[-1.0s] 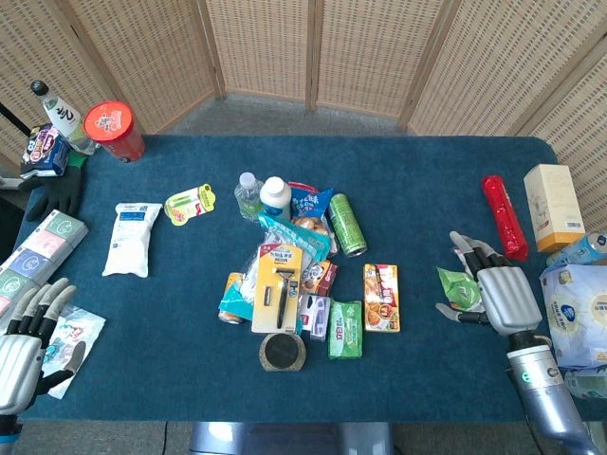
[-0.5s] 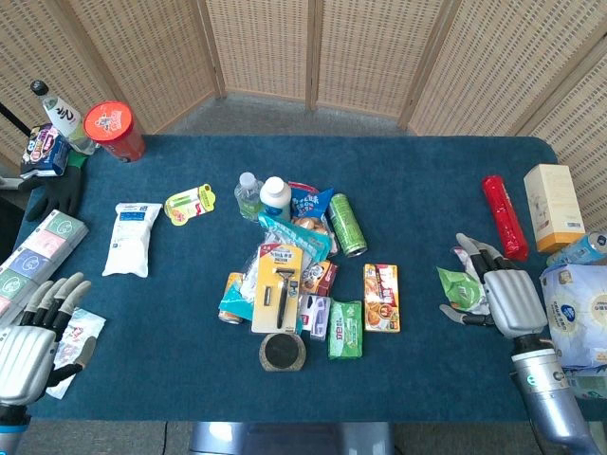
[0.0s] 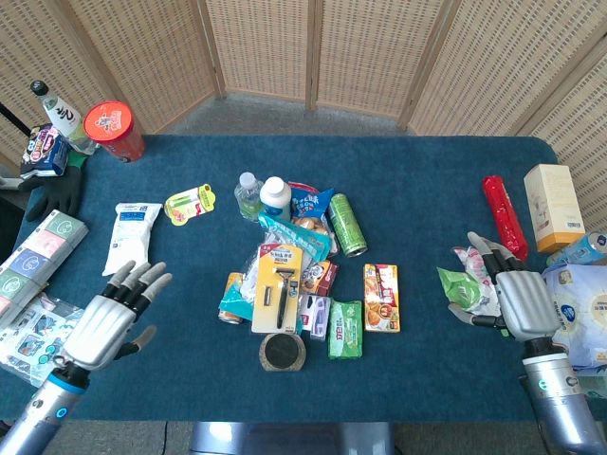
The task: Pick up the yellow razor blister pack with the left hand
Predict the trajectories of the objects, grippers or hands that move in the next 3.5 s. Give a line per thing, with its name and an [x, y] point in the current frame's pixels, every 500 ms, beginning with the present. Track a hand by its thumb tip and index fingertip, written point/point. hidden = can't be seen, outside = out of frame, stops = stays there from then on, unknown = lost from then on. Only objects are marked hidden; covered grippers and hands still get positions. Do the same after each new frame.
yellow razor blister pack: [277, 288] [277, 288] [277, 288] [277, 288] [279, 288] [282, 290] [264, 286] [230, 267]
left robot hand: [153, 329]/[170, 276] [194, 329]/[222, 284] [219, 322]/[252, 284] [244, 316]/[276, 284] [263, 309]/[292, 282] [272, 307]/[299, 286] [253, 290]/[275, 277] [213, 270]/[234, 246]
right robot hand: [450, 306]/[469, 233] [465, 308]/[490, 235] [474, 309]/[504, 236] [485, 313]/[517, 238] [489, 314]/[524, 238] [486, 319]/[519, 242] [486, 320]/[520, 241] [478, 320]/[509, 241]

